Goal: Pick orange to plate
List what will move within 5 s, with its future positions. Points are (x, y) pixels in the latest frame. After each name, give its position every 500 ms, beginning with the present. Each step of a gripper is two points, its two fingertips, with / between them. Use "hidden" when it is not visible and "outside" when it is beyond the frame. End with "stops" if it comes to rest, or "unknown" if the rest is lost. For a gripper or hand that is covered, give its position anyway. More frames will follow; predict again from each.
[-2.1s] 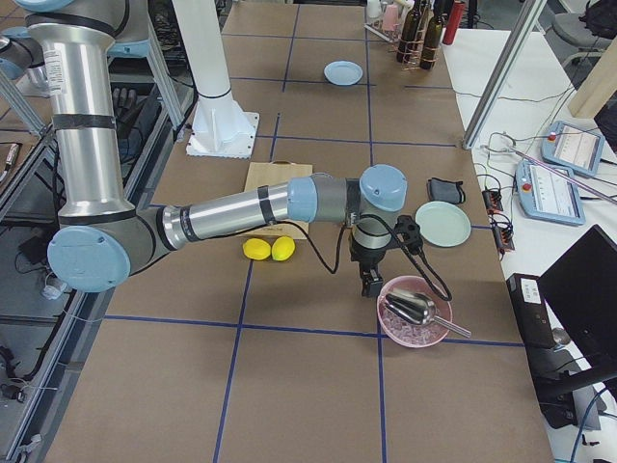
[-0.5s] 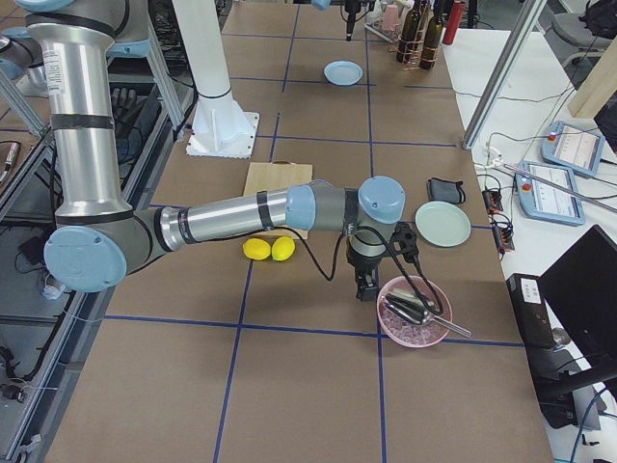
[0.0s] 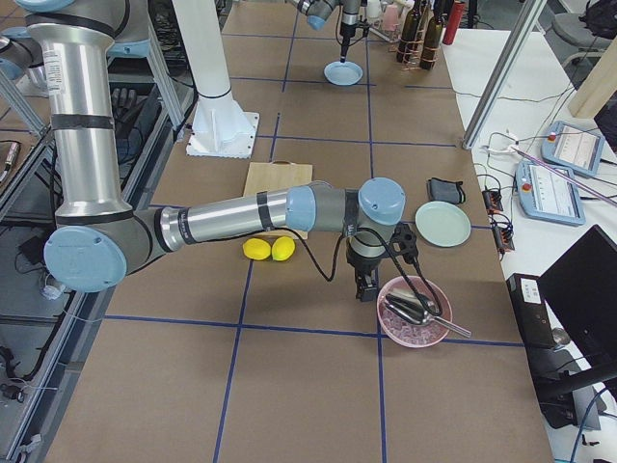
light blue plate: (343, 73) (343, 75) (343, 80) (343, 96) (343, 112) (343, 124) (341, 133) (340, 139) stops
left gripper: (342, 64)/(342, 60) (342, 67)/(342, 63) (341, 72)/(341, 69) (342, 85)/(342, 82) (342, 99)/(342, 96) (342, 108)/(342, 105) (342, 114)/(342, 109) stops
right gripper: (365, 301)/(367, 293) (365, 301)/(367, 293) (365, 300)/(367, 292) (365, 294)/(366, 287) (365, 289)/(366, 281) (361, 274)/(362, 266) (354, 249)/(354, 239) (349, 228)/(349, 219) (349, 221)/(349, 211) (351, 223)/(351, 211) (354, 227)/(353, 214)

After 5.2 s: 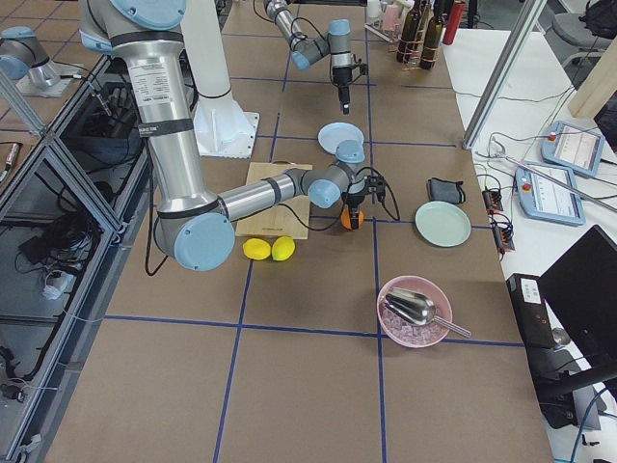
orange: (352, 217) (350, 181) (348, 152) (345, 132) stops
left gripper: (346, 115)/(346, 109) (340, 100)/(340, 95) (334, 87)/(334, 82) (329, 75)/(329, 70) (329, 75)/(329, 70) (333, 68)/(333, 63) (340, 57)/(340, 53) (345, 39)/(345, 35) outside outside outside
right gripper: (355, 229)/(354, 215) (350, 192)/(350, 179) (346, 163)/(347, 150) (342, 142)/(344, 130) (339, 144)/(341, 132) (350, 165)/(352, 154) (367, 192)/(367, 181) (385, 229)/(385, 219) (387, 274)/(388, 264) (388, 313)/(390, 303) (385, 316)/(387, 307)

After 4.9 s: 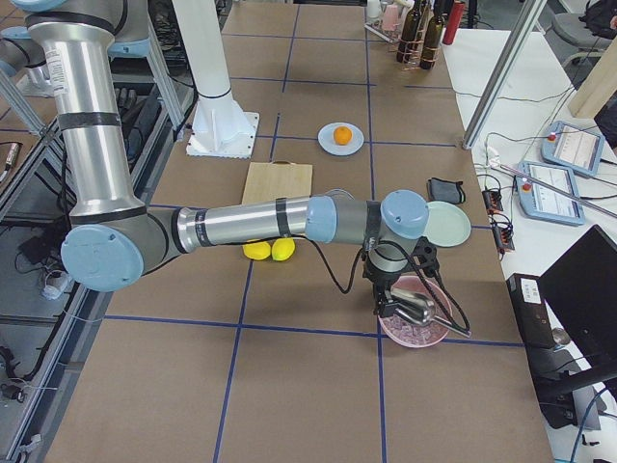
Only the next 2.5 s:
right gripper: (385, 317)/(387, 308) (385, 313)/(387, 303) (384, 310)/(387, 300) (384, 308)/(387, 299) (385, 305)/(388, 295) (387, 301)/(390, 291)

